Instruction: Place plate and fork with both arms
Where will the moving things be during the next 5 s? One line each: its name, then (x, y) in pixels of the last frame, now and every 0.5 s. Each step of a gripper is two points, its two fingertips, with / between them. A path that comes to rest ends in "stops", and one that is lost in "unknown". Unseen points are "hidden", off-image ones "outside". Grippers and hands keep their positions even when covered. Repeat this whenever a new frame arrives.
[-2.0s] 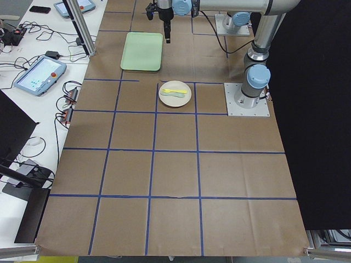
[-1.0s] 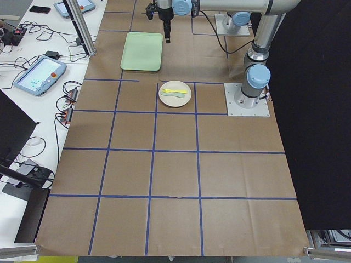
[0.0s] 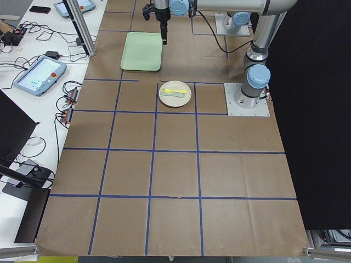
round cream plate: (175, 94) (175, 94) (175, 94) (175, 94) (175, 94) (175, 94) (175, 94) (175, 94) (173, 90) (171, 85) (165, 72)
yellow fork: (175, 91) (175, 91) (175, 91) (175, 91) (175, 91) (175, 91) (175, 91) (175, 91) (173, 87) (171, 83) (166, 70)
pale green spoon: (173, 95) (173, 95) (173, 95) (173, 95) (173, 95) (173, 95) (173, 95) (173, 95) (172, 91) (169, 87) (163, 73)
robot's left gripper: (165, 45)/(165, 35) (165, 47)/(165, 38) (166, 58)/(167, 49) (170, 80)/(172, 69) (172, 96)/(174, 84) (172, 106)/(173, 94) (171, 110)/(172, 98) (173, 108)/(173, 103) (173, 105)/(173, 105) (171, 101)/(171, 101) (165, 85)/(165, 84)

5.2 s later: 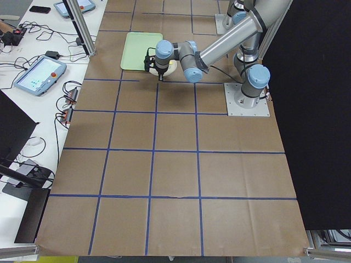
round cream plate: (162, 65) (155, 60) (147, 55) (141, 51) stops
yellow fork: (162, 62) hidden hidden hidden hidden hidden hidden hidden (142, 49) stops
pale green spoon: (160, 66) hidden hidden hidden hidden hidden hidden hidden (140, 53) stops
robot's left gripper: (160, 76)/(160, 76) (148, 61)/(149, 61) (144, 60)/(144, 60) (141, 61)/(141, 61) (139, 61)/(139, 60) (139, 62)/(139, 60) (141, 60)/(142, 48) (161, 50)/(162, 39) (181, 41)/(181, 31) (184, 41)/(184, 30) (184, 41)/(184, 30)
robot's right gripper: outside outside outside outside outside outside outside outside outside outside (144, 12)/(147, 3)

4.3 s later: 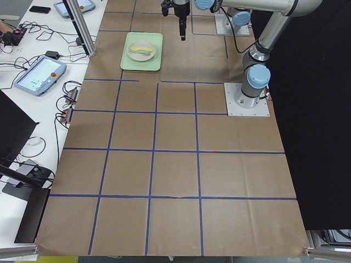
robot's right gripper: outside (150, 5)/outside (140, 24)/(142, 15) (143, 34)/(144, 26) (142, 43)/(143, 35) (142, 47)/(143, 40) (142, 47)/(143, 42) (141, 49)/(142, 44) (142, 50)/(142, 46) stops

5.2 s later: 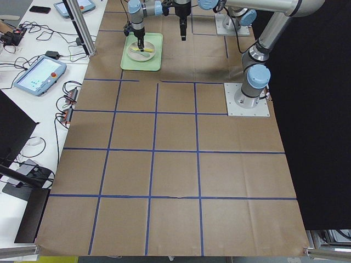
yellow fork: (142, 49) (141, 48) (139, 46) (138, 44) (140, 34) (141, 29) (143, 32) (144, 35) stops
robot's right gripper: (142, 52)/(142, 48) (142, 52)/(142, 49) (141, 51)/(141, 49) (139, 45)/(139, 44) (139, 36)/(140, 35) (142, 29)/(142, 28) (143, 36)/(143, 34) (143, 38)/(144, 36) (142, 36)/(143, 29) (146, 18)/(146, 10) outside

